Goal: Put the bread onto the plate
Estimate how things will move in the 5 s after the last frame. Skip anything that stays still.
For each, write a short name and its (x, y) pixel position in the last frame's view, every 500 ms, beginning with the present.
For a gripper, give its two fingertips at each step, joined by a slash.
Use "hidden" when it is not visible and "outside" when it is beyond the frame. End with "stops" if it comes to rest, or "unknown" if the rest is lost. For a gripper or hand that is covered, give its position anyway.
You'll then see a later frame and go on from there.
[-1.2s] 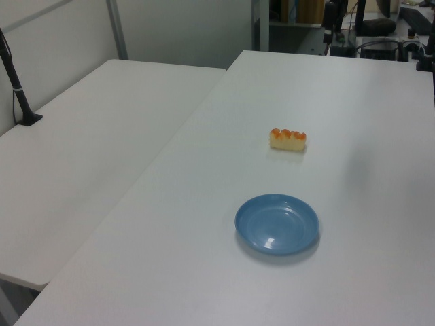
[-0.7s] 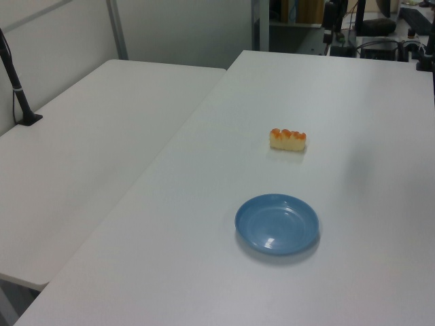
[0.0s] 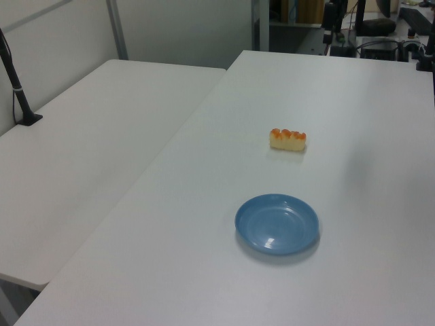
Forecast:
bread roll: (287, 140) (287, 140) (287, 140) (287, 140) (287, 140) (287, 141) (286, 140) (290, 137) (297, 151) (296, 194) (282, 214)
gripper: (336, 33)/(327, 44) (335, 35)/(327, 46) (325, 54)/(317, 66) (299, 96)/(293, 110) (291, 114)/(284, 129) (288, 128)/(282, 143) (285, 141)/(283, 146) (293, 120)/(291, 124) (297, 147)/(294, 153) (295, 194)/(291, 200) (282, 211)/(278, 218)

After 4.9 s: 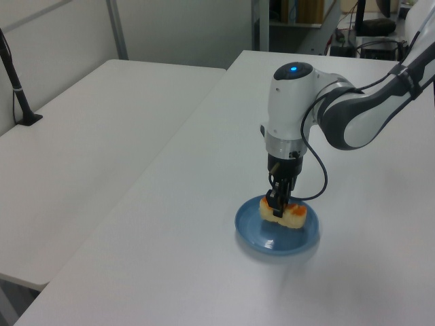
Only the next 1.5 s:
gripper: (283, 210)/(278, 216) (283, 204)/(272, 221) (284, 158)/(266, 176) (324, 59)/(302, 71)

